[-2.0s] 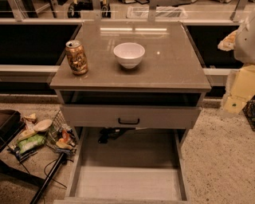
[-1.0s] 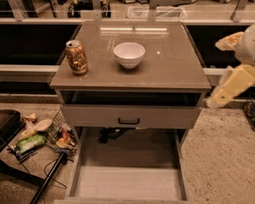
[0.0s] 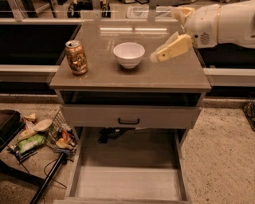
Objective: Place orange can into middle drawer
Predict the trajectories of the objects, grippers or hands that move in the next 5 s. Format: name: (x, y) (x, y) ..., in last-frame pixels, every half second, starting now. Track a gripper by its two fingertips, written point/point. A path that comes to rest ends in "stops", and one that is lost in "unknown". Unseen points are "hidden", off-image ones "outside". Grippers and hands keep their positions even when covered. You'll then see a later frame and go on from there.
orange can: (77, 57) (77, 57) (77, 57) (77, 57) (77, 57) (75, 57) (72, 57) stops
robot gripper: (152, 59)/(172, 12) (143, 57)/(161, 12) (119, 52)/(135, 13) (91, 53)/(112, 19) (71, 60)/(93, 28) (63, 59)/(83, 34) (56, 58)/(74, 41) (59, 55)/(74, 40) stops

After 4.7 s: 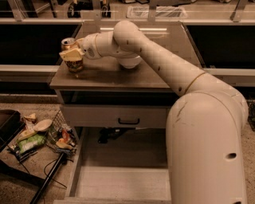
orange can: (72, 55) (72, 55) (71, 55) (71, 55) (72, 54) (72, 54) (76, 49) (81, 50) (85, 67) (100, 115) (109, 134)
robot gripper: (60, 55)/(74, 41) (59, 56)/(74, 41) (59, 57)/(74, 42) (59, 58)/(74, 42) (58, 57)/(74, 42) (57, 57)/(73, 41) (60, 51)/(77, 35) (63, 52)/(81, 34) (65, 71)/(85, 48) (82, 116)/(103, 98) (93, 135)/(113, 118)

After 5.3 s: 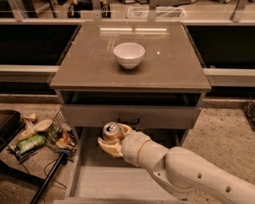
orange can: (114, 140) (108, 145) (102, 150) (92, 156) (88, 160) (91, 162) (93, 164) (92, 164) (93, 165) (94, 166) (95, 167)
robot gripper: (98, 140)/(117, 124) (93, 146)/(111, 130) (88, 152)/(104, 136) (80, 159)/(95, 143) (78, 164)/(91, 148) (81, 165)/(94, 150) (82, 167)/(96, 152) (82, 167)/(95, 152) (82, 171)/(96, 150) (83, 177)/(98, 148) (84, 184)/(99, 146)

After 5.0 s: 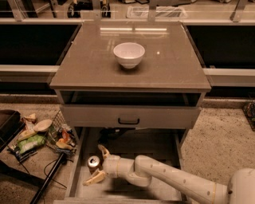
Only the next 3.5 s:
robot gripper: (84, 184)/(99, 146) (93, 189)/(110, 149) (102, 195)/(121, 152) (114, 192)/(137, 147) (126, 180)/(154, 134) (131, 172)/(162, 125) (130, 162)/(163, 118) (135, 143)/(168, 102)

